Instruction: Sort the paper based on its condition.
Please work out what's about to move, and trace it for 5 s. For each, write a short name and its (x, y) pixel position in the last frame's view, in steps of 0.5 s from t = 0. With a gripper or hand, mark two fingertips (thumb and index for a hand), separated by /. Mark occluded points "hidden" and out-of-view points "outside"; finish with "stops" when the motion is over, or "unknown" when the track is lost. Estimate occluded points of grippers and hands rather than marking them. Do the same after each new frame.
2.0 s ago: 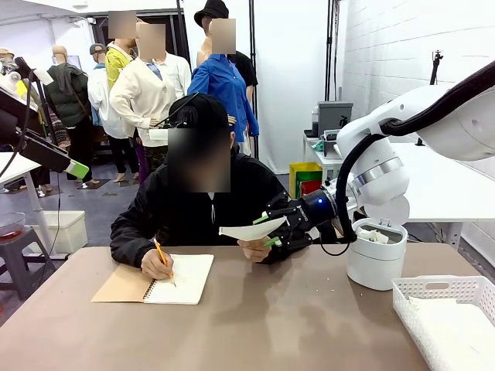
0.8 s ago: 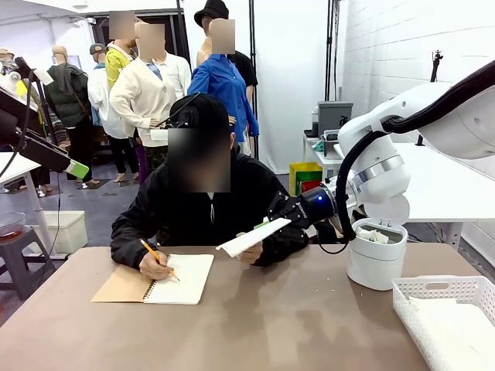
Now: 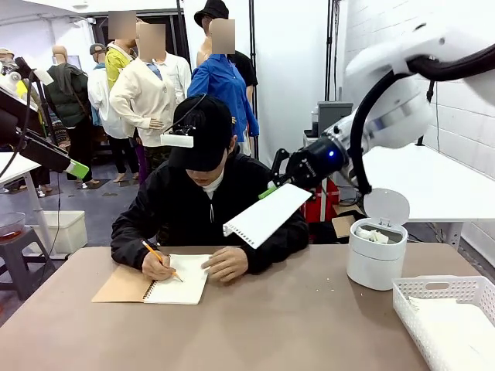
white torn notebook sheet: (267, 215) (320, 194) (378, 193) (425, 232) (419, 230) (436, 252) (454, 288) (459, 302) (454, 310) (455, 318) (457, 326)
orange pencil: (162, 261) (162, 258) (164, 257) (166, 255) (164, 256) (165, 254) (166, 253) (166, 252) (166, 252) (164, 254) (162, 256)
hand on the left: (170, 265)/(175, 271) (170, 262)/(174, 267) (171, 260)/(176, 266) (172, 258)/(177, 264) (171, 259)/(176, 265) (173, 256)/(177, 261) (174, 256)/(179, 261) (175, 254)/(179, 259) (175, 255)/(179, 260) (172, 257)/(176, 262) (170, 259)/(174, 265)
hand on the right: (209, 257)/(202, 267) (200, 272)/(199, 281) stops
robot's right gripper: (260, 201)/(260, 201) (307, 180)/(306, 180) (366, 176)/(366, 176) (412, 207)/(411, 207) (408, 206)/(407, 206) (424, 227)/(423, 227) (449, 272)/(448, 272) (450, 278)/(450, 277) (440, 284)/(440, 284) (450, 300)/(436, 294) outside/(459, 293)

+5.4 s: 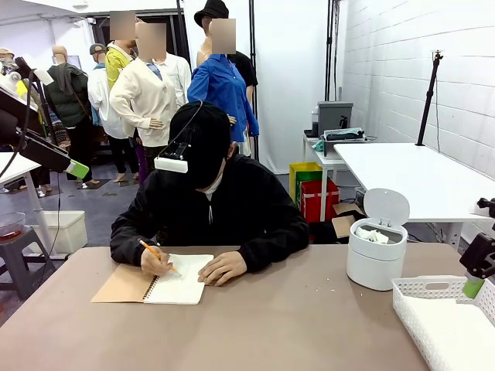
orange pencil: (160, 257) (162, 250) (169, 247) (160, 254) (152, 262) (150, 259) (151, 253) (152, 250) (153, 249) stops
hand on the left: (168, 261)/(172, 267) (170, 252)/(175, 257) (176, 250)/(181, 255) (168, 258)/(172, 264) (159, 267)/(163, 273) (158, 264)/(162, 271) (160, 259)/(163, 266) (161, 257)/(164, 264) stops
robot's right gripper: outside/(471, 297) outside/(470, 282) outside/(470, 287) (479, 289)/(440, 287) (403, 218)/(383, 227) (367, 181)/(348, 185) (364, 182)/(346, 186) (291, 180)/(277, 190) (260, 161)/(247, 171) (261, 143)/(248, 154) (268, 139)/(255, 150)

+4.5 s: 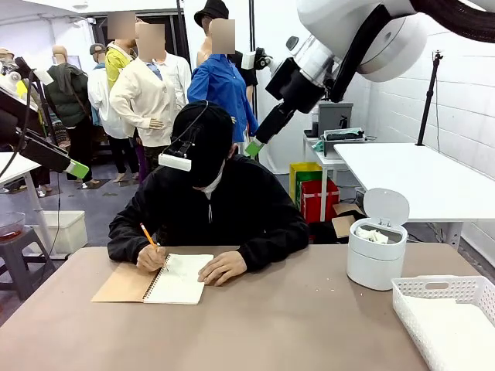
orange pencil: (154, 247) (154, 246) (155, 246) (155, 246) (163, 244) (176, 243) (182, 245) stops
hand on the left: (163, 257)/(163, 264) (164, 255)/(165, 262) (165, 254)/(166, 260) (165, 254)/(167, 260) (173, 251)/(177, 258) (186, 250)/(192, 256) (191, 253)/(194, 259) stops

